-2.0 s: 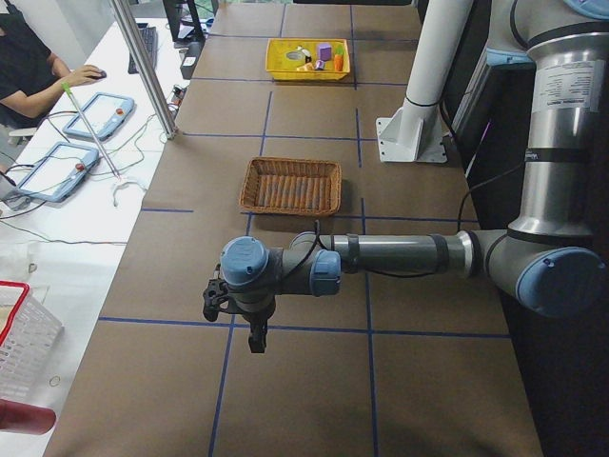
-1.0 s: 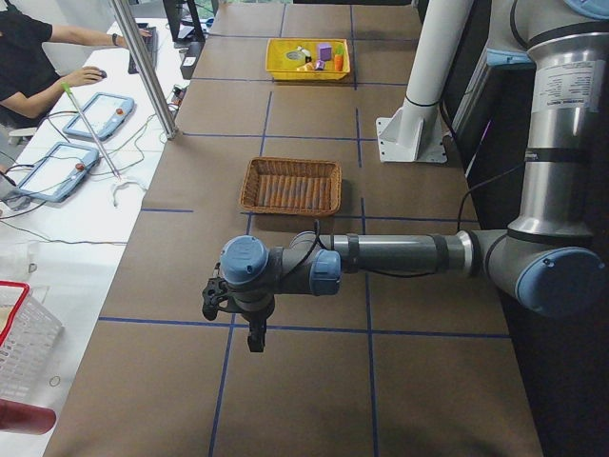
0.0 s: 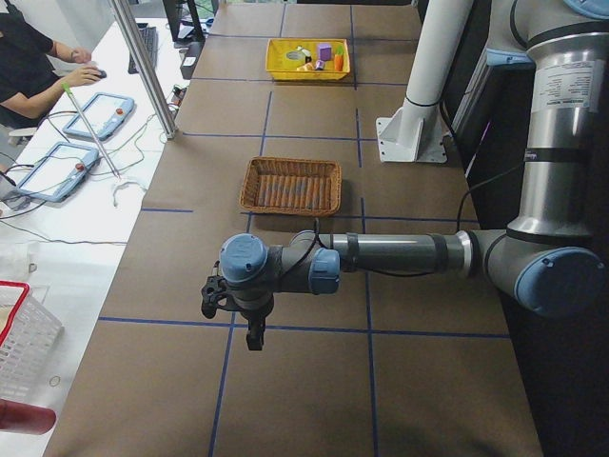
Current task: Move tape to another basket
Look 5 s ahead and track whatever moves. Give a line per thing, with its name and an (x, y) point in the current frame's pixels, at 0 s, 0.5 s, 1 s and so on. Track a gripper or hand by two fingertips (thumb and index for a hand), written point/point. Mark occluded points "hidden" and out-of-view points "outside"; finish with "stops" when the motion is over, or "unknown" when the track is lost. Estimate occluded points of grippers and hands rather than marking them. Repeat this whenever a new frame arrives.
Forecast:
yellow tape roll: (295, 59) (295, 59) (295, 59) (295, 59) (294, 59) (292, 59) (291, 59) (286, 56) (281, 53) (281, 53) (289, 59)
hand on the left: (85, 62)/(90, 60) (77, 71)/(83, 69) (71, 77)/(77, 76) stops
robot's left gripper: (260, 343)/(264, 307) (259, 342)/(263, 307) (259, 342)/(263, 307) (259, 342)/(263, 306) (258, 341)/(263, 306) (257, 340)/(262, 305) (257, 339)/(262, 304) (257, 338)/(261, 303) (245, 322)/(252, 288) (234, 263)/(239, 234) (256, 208)/(253, 181)
robot's right gripper: (285, 3)/outside (280, 20)/(279, 13) (283, 43)/(282, 35) (289, 55)/(286, 46) (291, 59)/(289, 50) (292, 63)/(290, 54) (290, 59)/(289, 57) (287, 52)/(286, 51) (281, 49)/(281, 48) (281, 58)/(281, 57) (289, 67)/(290, 68)

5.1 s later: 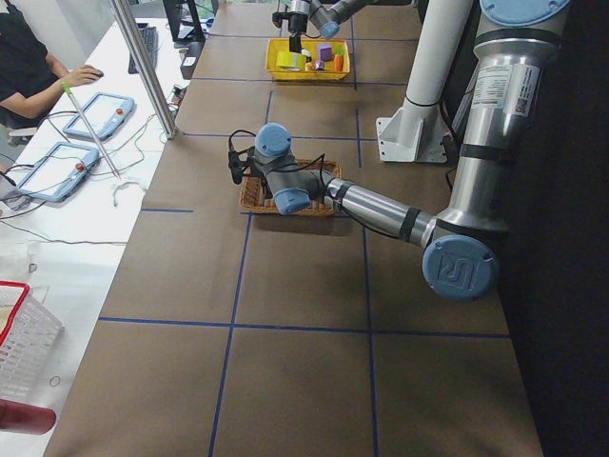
yellow tape roll: (291, 61) (313, 56) (331, 53) (339, 51) (345, 52) (350, 54) (355, 56) stops
hand on the right: (90, 72)/(102, 74) (90, 72)/(102, 74) (91, 72)/(102, 74) (91, 72)/(103, 74) (84, 69)/(94, 72) (75, 64)/(84, 69) (67, 60)/(73, 66) (72, 70)/(77, 73) stops
hand on the left: (71, 77)/(77, 76) (71, 77)/(77, 76) (71, 77)/(77, 76) (71, 77)/(77, 76) (69, 73)/(75, 72) (66, 67)/(72, 68) (63, 62)/(69, 63) outside outside outside outside
robot's left gripper: (266, 192)/(261, 165) (296, 147)/(288, 120) (313, 116)/(303, 89) (330, 90)/(319, 66) (346, 71)/(333, 49) (350, 62)/(338, 41) (351, 60)/(339, 39) (351, 59)/(339, 39) (353, 59)/(340, 39) (352, 56)/(342, 42) (349, 51)/(346, 46)
robot's right gripper: (292, 67)/(293, 68) (312, 62)/(312, 64) (334, 63)/(335, 67) (341, 61)/(341, 66) (342, 62)/(343, 66) (347, 65)/(348, 70) (353, 70)/(354, 74) (355, 71)/(356, 75) (357, 73)/(358, 77) (357, 72)/(358, 77) (356, 62)/(358, 82)

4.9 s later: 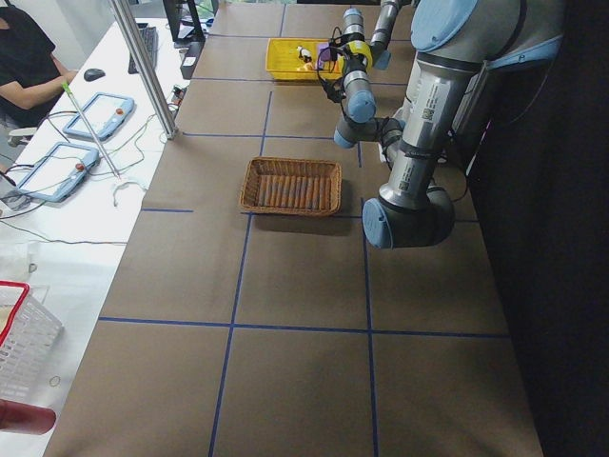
yellow tape roll: (357, 56) (348, 64) (340, 71) (318, 100) (296, 129) (279, 156) (289, 166) (299, 176) (306, 186) (304, 191) (304, 191)
robot's left gripper: (349, 51)/(346, 46) (349, 51)/(346, 47) (334, 65)/(331, 59) (309, 91)/(306, 85) (290, 119)/(288, 113) (279, 148)/(278, 142) (295, 165)/(295, 160) (306, 172)/(306, 168) (305, 181)/(305, 176) (301, 186)/(301, 170) (280, 186)/(282, 166)
robot's right gripper: (356, 65)/(358, 81) (356, 62)/(358, 81) (355, 59)/(357, 79) (329, 58)/(331, 74) (296, 69)/(297, 71) (279, 59)/(278, 52) (275, 36)/(272, 27) (274, 28)/(271, 20) (272, 24)/(270, 16) (278, 19)/(274, 11) (294, 12)/(290, 4)

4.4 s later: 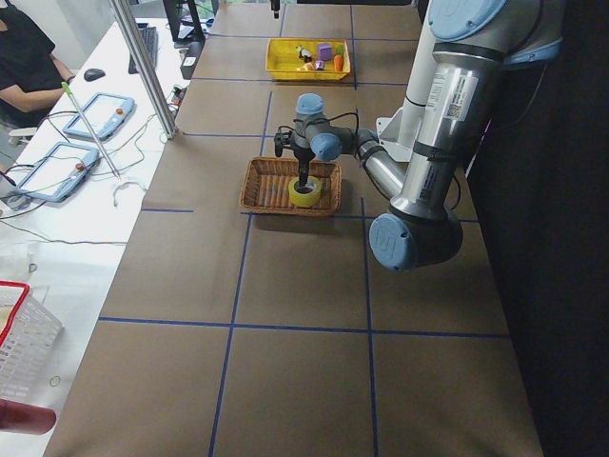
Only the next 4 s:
robot's left gripper: (302, 186)/(302, 171) (284, 185)/(286, 165) (260, 217)/(266, 194) (252, 274)/(260, 245) (263, 310)/(268, 278) (265, 327)/(272, 294) (278, 340)/(284, 306) stops
robot's right gripper: (276, 20)/(273, 12) (292, 13)/(288, 5) (298, 9)/(295, 2) (299, 5)/outside stops

